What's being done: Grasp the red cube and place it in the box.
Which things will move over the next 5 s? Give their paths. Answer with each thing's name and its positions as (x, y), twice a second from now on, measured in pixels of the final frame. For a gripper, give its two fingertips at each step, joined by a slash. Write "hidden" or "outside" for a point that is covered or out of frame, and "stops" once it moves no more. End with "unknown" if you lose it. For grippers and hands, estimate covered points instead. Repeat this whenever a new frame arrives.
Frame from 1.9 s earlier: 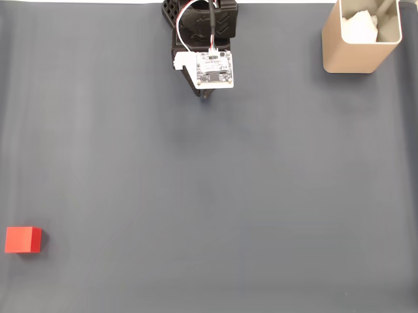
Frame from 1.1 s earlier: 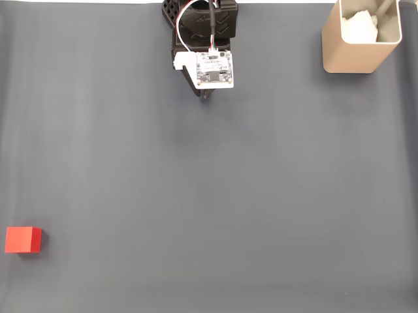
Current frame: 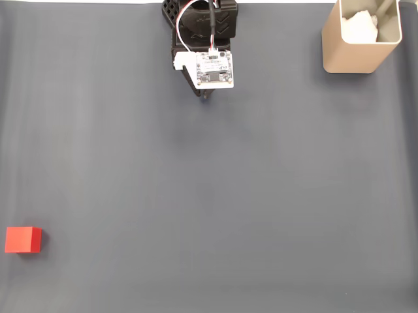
black gripper: (199, 96)/(205, 97) (199, 96)/(205, 97) (199, 96)/(205, 97) (199, 96)/(205, 97) (199, 96)/(205, 97) (199, 96)/(205, 97) (199, 96)/(205, 97) (199, 96)/(205, 97) (199, 96)/(205, 97) (196, 104)/(202, 106) (199, 131)/(207, 132)

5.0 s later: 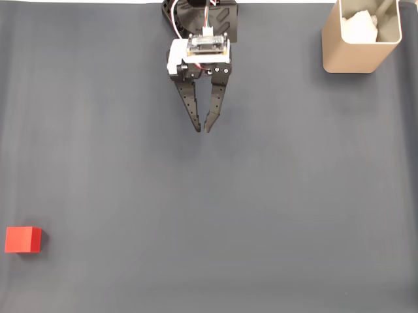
black gripper: (199, 131)/(207, 132) (204, 128)/(215, 128) (182, 132)/(193, 133) (85, 148)/(93, 153) (16, 161)/(20, 168) (0, 173)/(7, 183) (0, 192)/(25, 210) (0, 211)/(42, 237) (0, 219)/(41, 244) (0, 223)/(34, 247) (0, 227)/(30, 249)

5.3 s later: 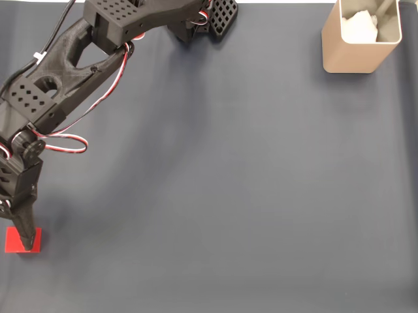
red cube: (23, 239) (23, 239) (22, 240) (21, 241) (7, 236) (3, 234) (6, 233) (6, 232) (10, 225) (15, 218) (33, 206)
black gripper: (0, 227)/(29, 250) (0, 228)/(32, 250) (0, 229)/(35, 251) (0, 229)/(38, 251) (0, 229)/(19, 248) (0, 229)/(13, 246) (2, 229)/(28, 246) (1, 225)/(25, 238) (4, 218)/(30, 231) (7, 210)/(36, 225) (23, 196)/(56, 212)

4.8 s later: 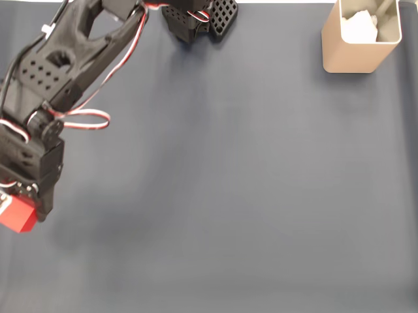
red cube: (18, 214) (62, 189) (125, 167) (195, 148) (263, 124) (317, 88) (353, 50) (368, 28) (374, 15) (379, 10) (381, 10)
black gripper: (9, 205)/(41, 220) (50, 179)/(86, 195) (111, 160)/(147, 171) (177, 145)/(214, 147) (241, 127)/(276, 115) (295, 96)/(322, 73) (331, 62)/(351, 35) (350, 42)/(364, 16) (360, 28)/(370, 6) (367, 25)/(375, 0) (369, 24)/(377, 0)

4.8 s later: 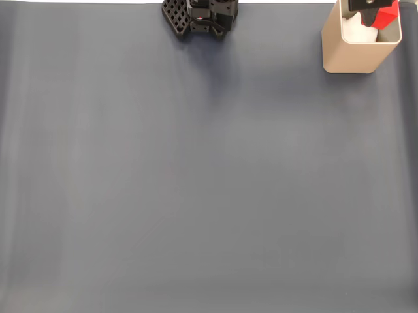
red cube: (380, 12) (381, 8) (384, 7) (360, 30) (353, 36) stops
black gripper: (368, 26)/(377, 0) (369, 22)/(377, 0) (371, 20)/(380, 0) (374, 20)/(382, 0) (373, 20)/(381, 0) (372, 20)/(380, 0) (373, 28)/(381, 8) (370, 53)/(377, 44) (303, 101)/(311, 96) (240, 140)/(249, 139) (204, 135)/(213, 136)

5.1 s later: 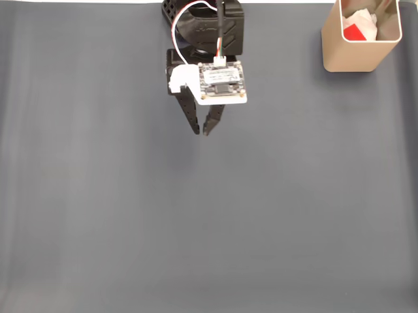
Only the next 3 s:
black gripper: (197, 134)/(206, 135) (195, 122)/(202, 123) (194, 115)/(201, 117) (193, 108)/(200, 110) (193, 100)/(200, 102) (195, 98)/(202, 100) (197, 96)/(203, 98)

